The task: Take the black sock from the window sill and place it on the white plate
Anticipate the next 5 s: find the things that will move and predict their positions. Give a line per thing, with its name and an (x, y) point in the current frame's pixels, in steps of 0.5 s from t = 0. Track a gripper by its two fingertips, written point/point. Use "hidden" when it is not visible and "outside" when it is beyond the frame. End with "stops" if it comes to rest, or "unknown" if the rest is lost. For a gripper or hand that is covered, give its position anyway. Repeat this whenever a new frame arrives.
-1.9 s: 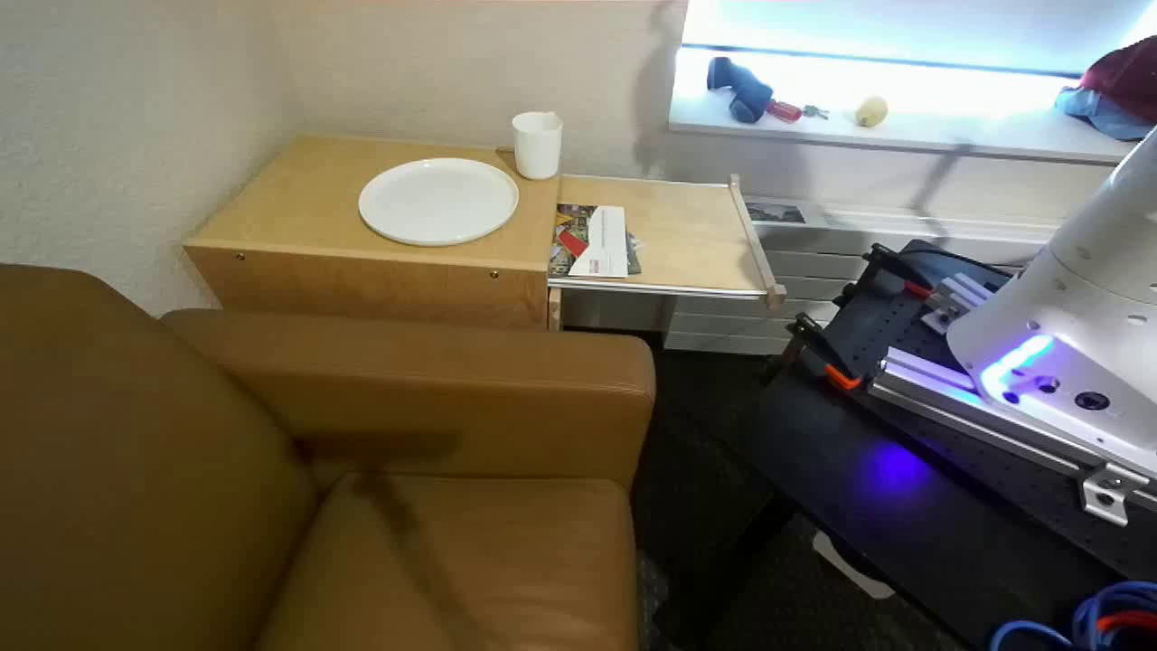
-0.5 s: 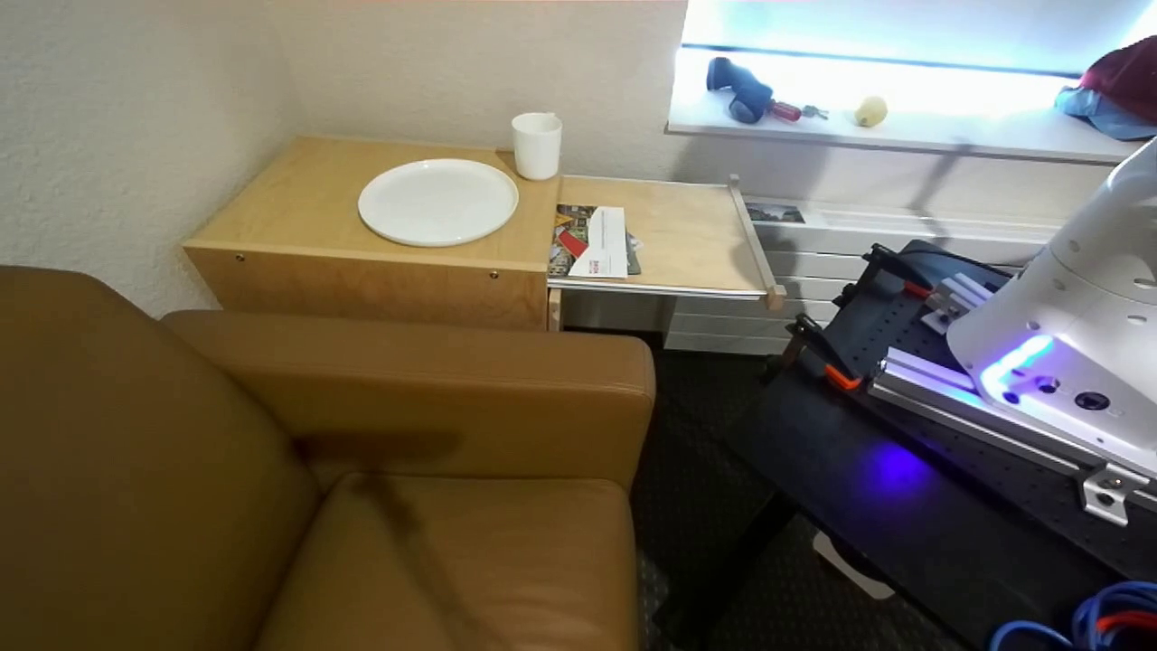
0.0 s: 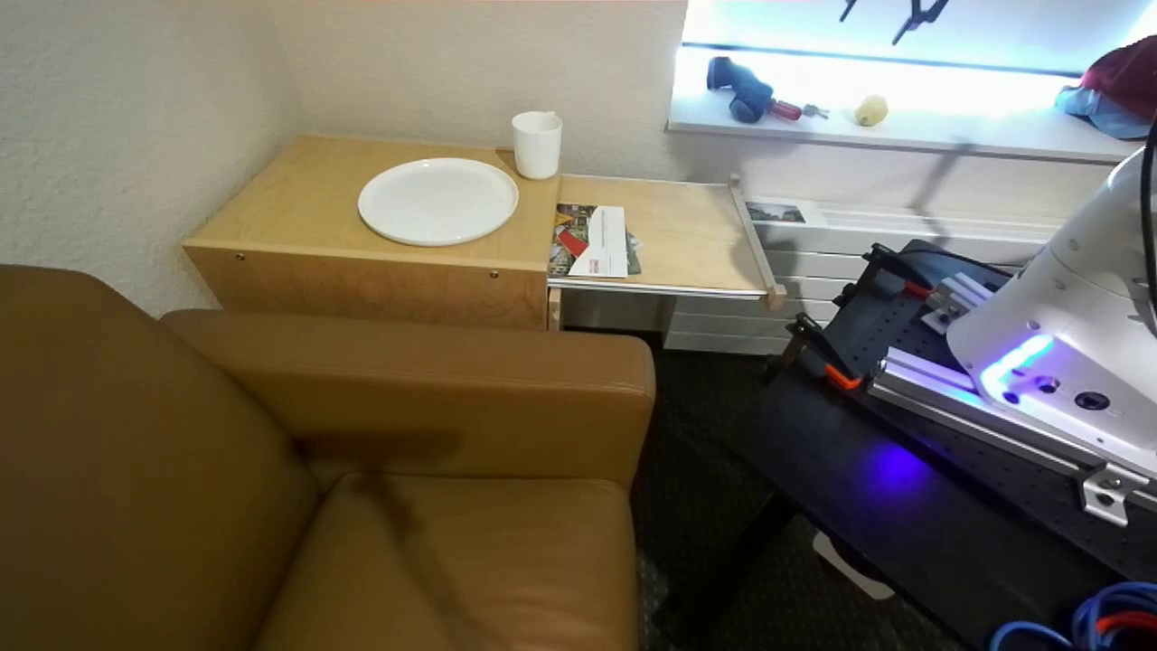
gripper: (892, 39)/(844, 20) (837, 54)/(800, 26) (824, 56)/(792, 27) (784, 82)/(758, 52) (778, 86)/(752, 57) (764, 105)/(737, 79) (758, 107)/(738, 89) (759, 104)/(755, 99) (760, 62)/(760, 62) (769, 62)/(759, 46) (774, 96)/(744, 75)

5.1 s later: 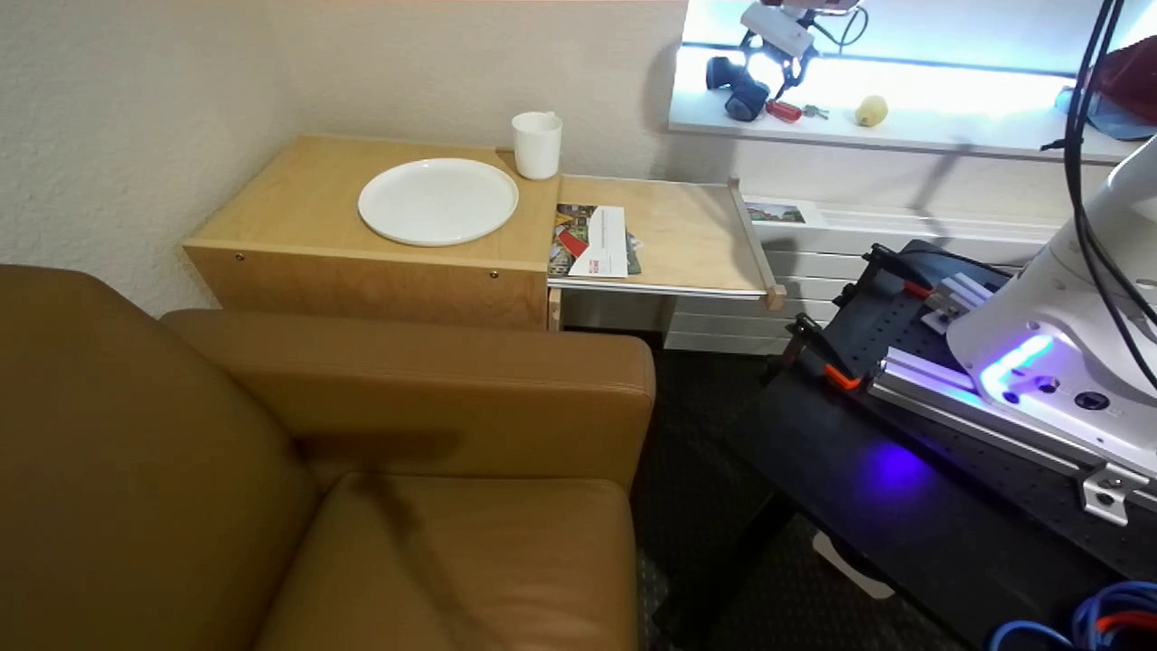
black sock: (739, 89) (739, 89) (739, 89) (738, 89) (739, 85) (740, 80) (741, 75) (792, 62) (799, 66) (784, 72) (703, 71)
gripper: (776, 95)/(743, 75) (774, 98)/(740, 79) (766, 100)/(733, 81) (763, 117)/(730, 100) (755, 113)/(733, 102) (746, 109)/(742, 107) (756, 91)/(754, 90) (801, 37)/(799, 36) (814, 20)/(812, 18) (795, 20)/(793, 18) (715, 34)/(712, 33)

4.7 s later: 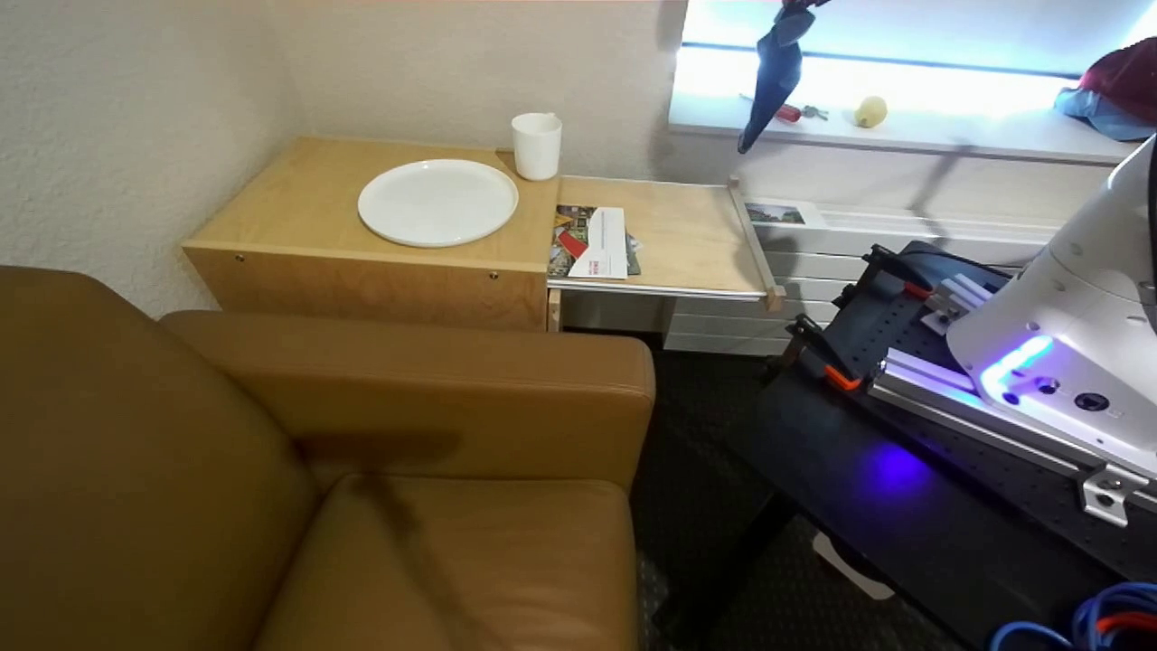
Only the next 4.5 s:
black sock: (776, 74) (647, 69) (609, 65) (479, 47) (454, 54) (458, 82) (462, 110) (473, 155) (465, 172) (461, 175)
gripper: (779, 26)/(777, 24) (644, 19)/(641, 17) (608, 15)/(605, 14) outside outside (441, 37)/(437, 35) (446, 66)/(442, 65) (455, 116)/(452, 116) (441, 152)/(438, 152) (433, 147)/(430, 148)

